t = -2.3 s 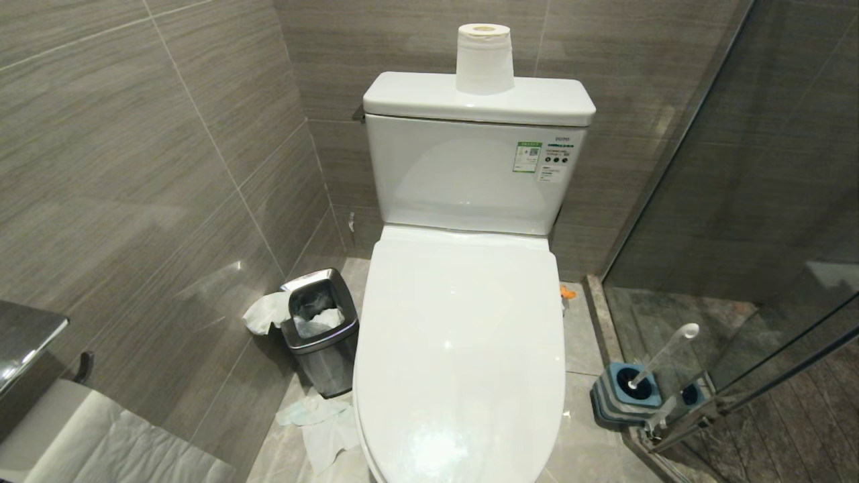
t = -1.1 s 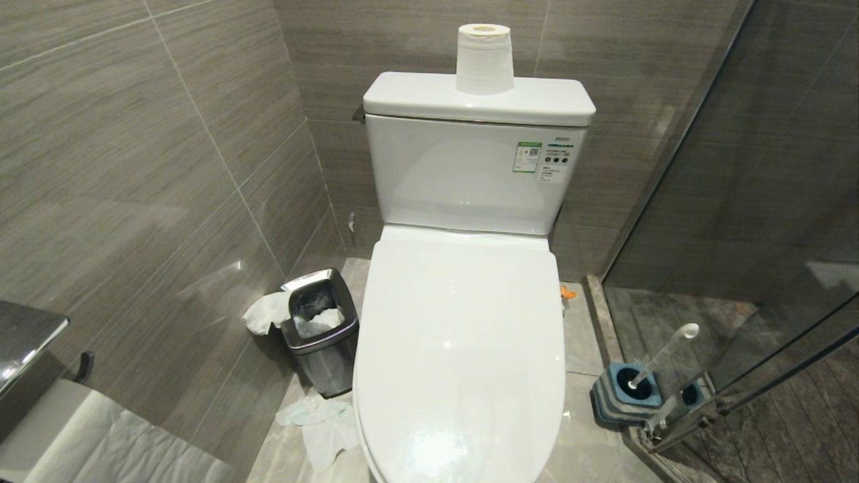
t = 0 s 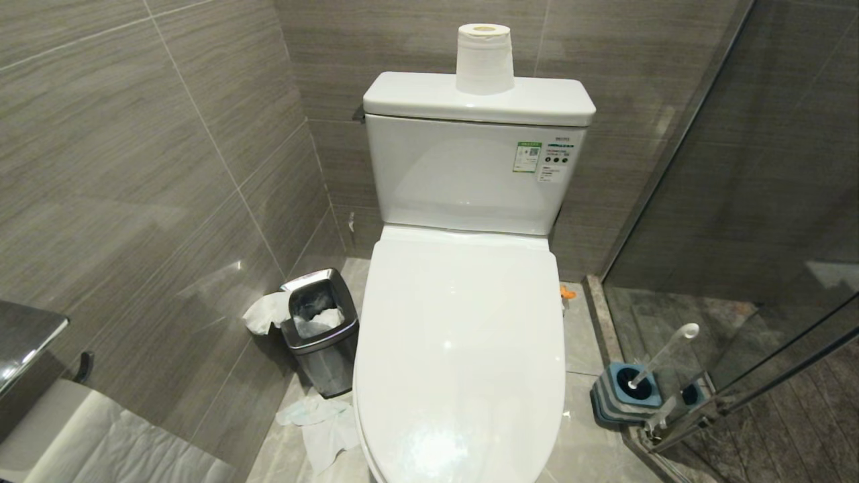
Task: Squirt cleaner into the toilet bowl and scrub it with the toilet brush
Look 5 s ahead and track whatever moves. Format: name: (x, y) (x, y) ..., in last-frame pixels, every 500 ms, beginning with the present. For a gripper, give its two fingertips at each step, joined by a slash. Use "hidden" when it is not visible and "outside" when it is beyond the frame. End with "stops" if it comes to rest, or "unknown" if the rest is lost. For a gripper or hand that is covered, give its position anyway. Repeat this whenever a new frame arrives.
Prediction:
robot's left gripper: outside outside outside outside outside outside outside (31, 213)/(34, 214) (125, 230)/(127, 231) (176, 230)/(178, 231) (230, 266)/(232, 267)

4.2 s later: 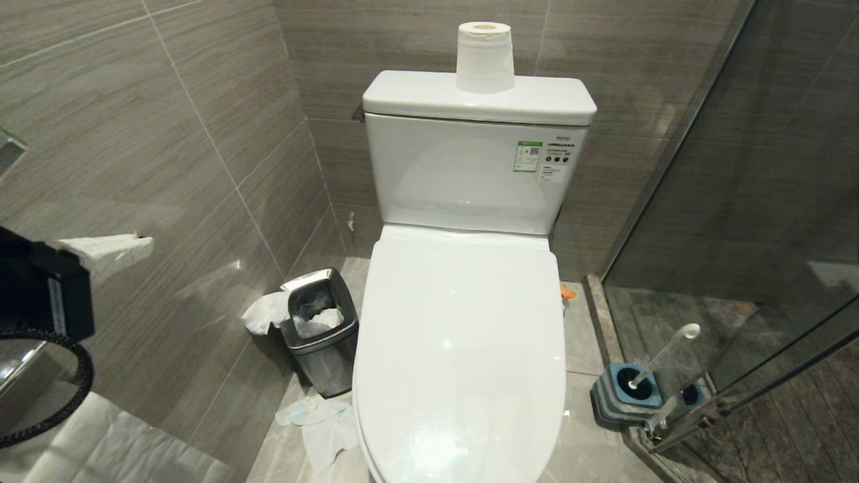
robot's left gripper: (146, 240)/(148, 240) (199, 240)/(201, 240) (241, 297)/(243, 297) (262, 337)/(263, 338) (260, 385)/(261, 386) (274, 409)/(276, 409) (282, 447)/(283, 448) (312, 453)/(313, 454) (324, 458)/(325, 458) (326, 459)/(327, 459) (333, 428)/(334, 428)

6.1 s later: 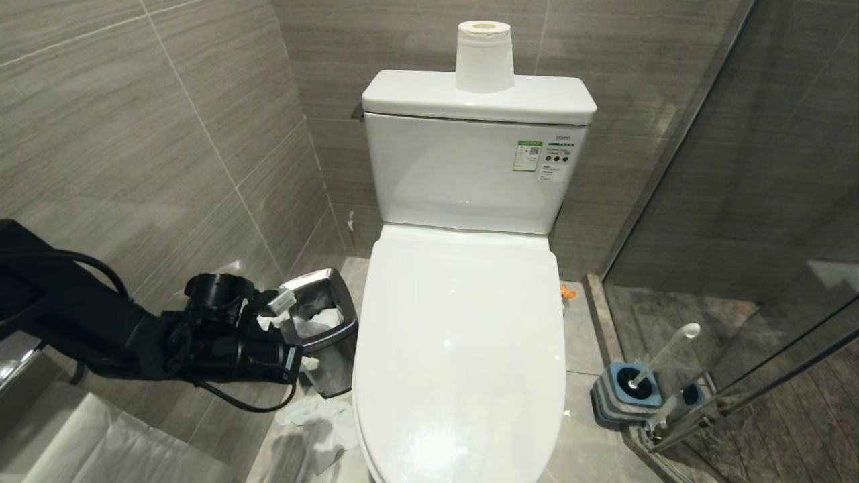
robot's left gripper: (312, 362)/(314, 363) (310, 366)/(310, 366) (307, 383)/(307, 383) (306, 383)/(307, 383) (296, 377)/(297, 377) (286, 399)/(287, 398) (277, 411)/(277, 410) (273, 434)/(273, 433) (291, 448)/(291, 447) (295, 474)/(296, 474) (310, 467)/(311, 467)

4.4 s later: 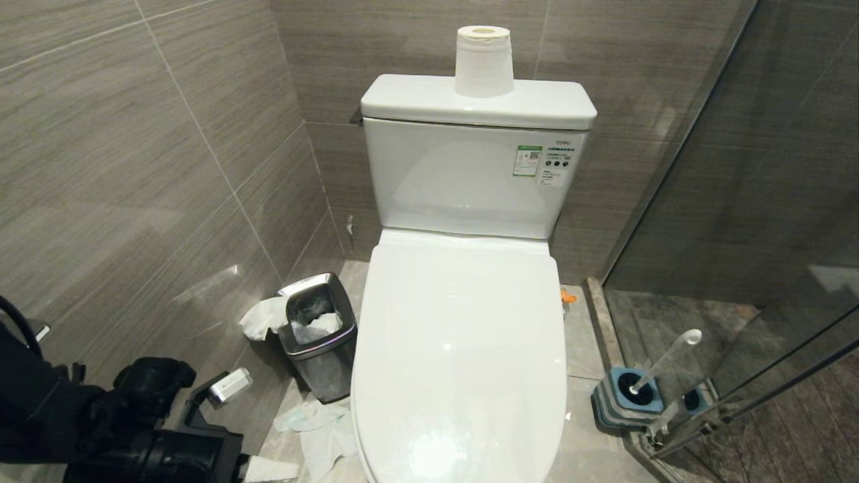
robot's left gripper: (293, 472)/(294, 472) (306, 472)/(307, 471) (316, 451)/(316, 451) (314, 446)/(315, 445) (313, 453)/(313, 452) (312, 456)/(314, 454) (312, 460)/(319, 446) (323, 433)/(330, 420) (328, 430)/(337, 421) (331, 425)/(344, 417) (334, 432)/(346, 423)

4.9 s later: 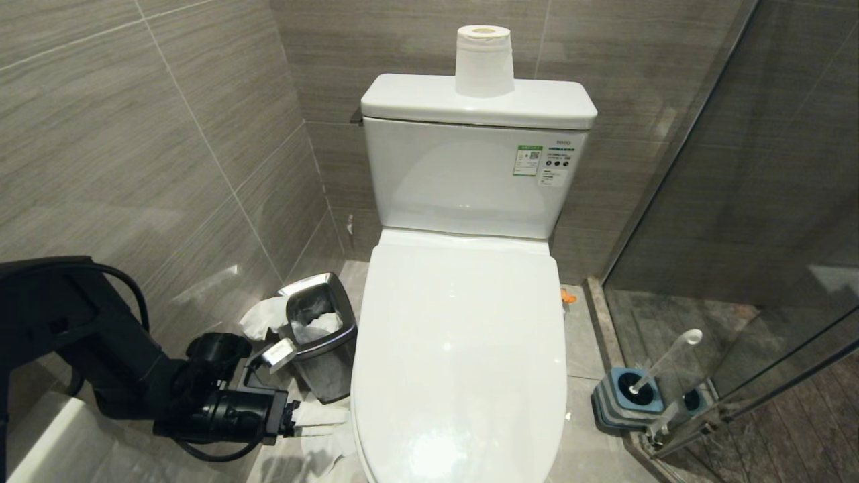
robot's left gripper: (331, 429)/(344, 420) (340, 433)/(353, 425) (344, 429)/(359, 424) (347, 428)/(363, 424) (349, 424)/(366, 422) (349, 425)/(368, 427) (354, 427)/(373, 431) (361, 431)/(380, 437) (366, 433)/(382, 440) (369, 431)/(381, 433) (367, 417)/(379, 414)

